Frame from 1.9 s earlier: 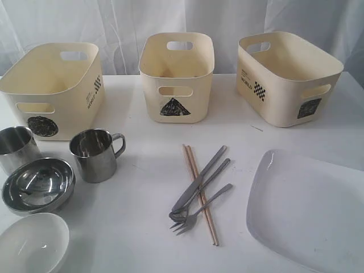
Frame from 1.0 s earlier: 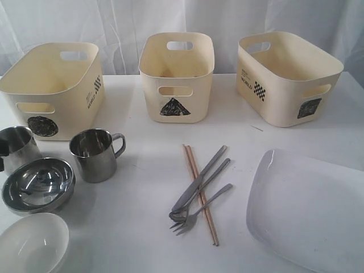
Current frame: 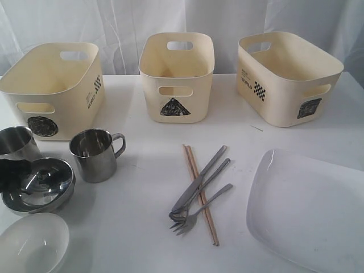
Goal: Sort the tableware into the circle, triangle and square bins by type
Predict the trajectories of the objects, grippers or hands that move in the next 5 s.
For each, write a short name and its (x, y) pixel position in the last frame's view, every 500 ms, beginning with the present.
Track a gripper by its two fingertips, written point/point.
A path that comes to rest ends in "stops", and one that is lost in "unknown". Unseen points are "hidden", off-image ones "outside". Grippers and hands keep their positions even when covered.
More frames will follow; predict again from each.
steel bowl: (39, 186) (26, 133) (12, 80) (7, 18) (38, 57) (58, 88) (58, 93) stops
steel mug: (18, 152) (18, 152) (18, 152) (18, 152) (18, 152) (18, 152) (18, 152) (18, 152) (18, 152) (18, 152) (21, 124)
robot's left gripper: outside/(28, 141) (10, 144)/(16, 142) outside outside outside outside outside outside/(3, 110) outside/(3, 92) outside/(24, 103) (12, 120)/(19, 118)

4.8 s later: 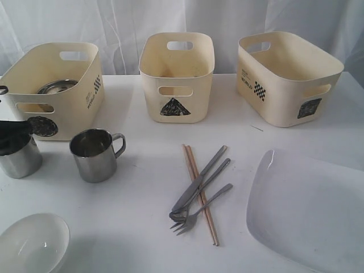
steel mug: (18, 152) (26, 83) (34, 15) (54, 69) (60, 79) stops
steel mug: (95, 155) (95, 155) (95, 155) (95, 155) (95, 155) (92, 147) (89, 137) (81, 97) (70, 45) (50, 72) hidden
robot's left gripper: (5, 123)/(28, 115) outside outside (29, 18)/(50, 16) outside (73, 106)/(93, 102) (88, 120)/(93, 119) outside outside (23, 37)/(28, 37) (25, 50)/(49, 45)

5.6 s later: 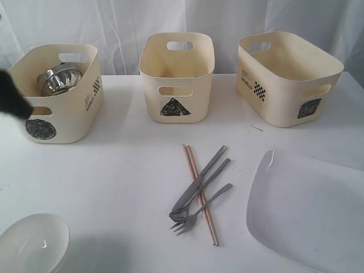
white bowl: (32, 246) (34, 248) (36, 249) (36, 209) (34, 111) (32, 59) (30, 71) (28, 82) (27, 87) stops
robot's left gripper: (2, 82)/(29, 88) (3, 171)/(26, 182) (20, 194)/(41, 206) (32, 202)/(36, 204) outside (20, 18)/(36, 20) outside outside outside outside outside

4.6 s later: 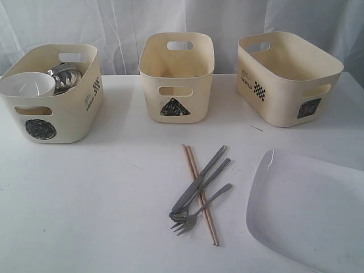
robot's right gripper: outside outside outside outside outside outside (284, 165)/(284, 165) (222, 189)/(221, 188) (213, 189)/(209, 172) (218, 196)/(213, 179) (219, 209)/(212, 191)

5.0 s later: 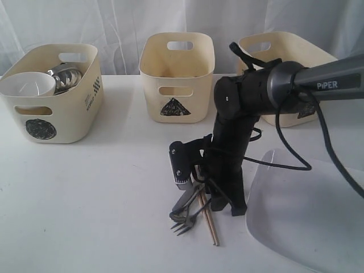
steel fork: (200, 211) (196, 203) hidden hidden hidden hidden hidden hidden hidden hidden hidden
steel spoon: (198, 192) (198, 187) (199, 184) (199, 181) (199, 179) (199, 179) (199, 179) (199, 179) (199, 179) (201, 179) (200, 156)
steel table knife: (199, 179) (196, 178) (197, 174) (198, 169) (198, 166) (198, 166) (198, 166) (198, 166) (198, 166) (201, 157) (203, 152)
robot's right gripper: (218, 209)/(211, 191) (217, 205)/(215, 199) (214, 207)/(211, 203) (154, 58)/(157, 54) (169, 21)/(174, 19) (169, 56)/(178, 52) (196, 123)/(196, 123) (201, 178)/(201, 161) (206, 184)/(205, 168) (206, 185)/(205, 177) (204, 171)/(204, 168)

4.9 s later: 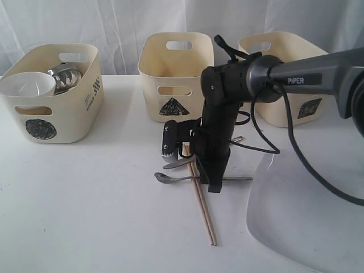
steel spoon: (202, 179) (188, 66) (179, 46) (177, 78) (179, 88) stops
steel table knife: (203, 152) (203, 152) (203, 152) (203, 152) (203, 152) (203, 152) (204, 154) (207, 157) (191, 140) (159, 64) (173, 38)
robot's right gripper: (206, 179)/(205, 177) (170, 50)/(172, 47) (176, 33)/(178, 31) (172, 47)/(183, 41) (192, 117)/(198, 107) (203, 162)/(202, 144) (206, 160)/(204, 142) (209, 162)/(208, 157) (192, 143)/(192, 138) (153, 66)/(156, 60) (170, 19)/(175, 14)

